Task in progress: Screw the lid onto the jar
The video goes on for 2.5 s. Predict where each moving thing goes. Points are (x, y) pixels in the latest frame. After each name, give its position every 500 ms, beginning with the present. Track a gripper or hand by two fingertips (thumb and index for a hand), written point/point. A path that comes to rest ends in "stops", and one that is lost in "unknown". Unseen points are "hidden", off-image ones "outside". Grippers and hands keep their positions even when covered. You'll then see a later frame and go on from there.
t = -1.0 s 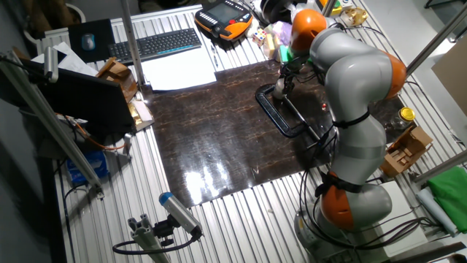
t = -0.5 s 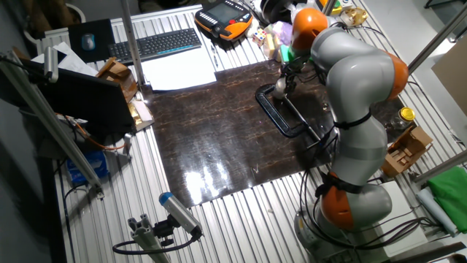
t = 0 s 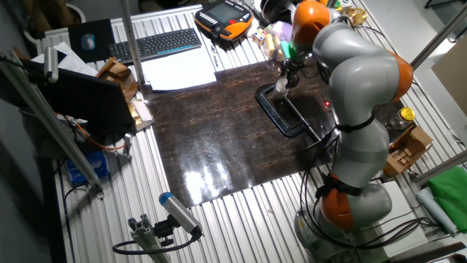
human hand: outside outside (172, 8)/(185, 11) (166, 13)/(177, 17) (162, 20)/(171, 23) (161, 29)/(168, 32)
gripper: (280, 74)/(286, 87) (280, 75)/(283, 81) (283, 77)/(283, 77) stops

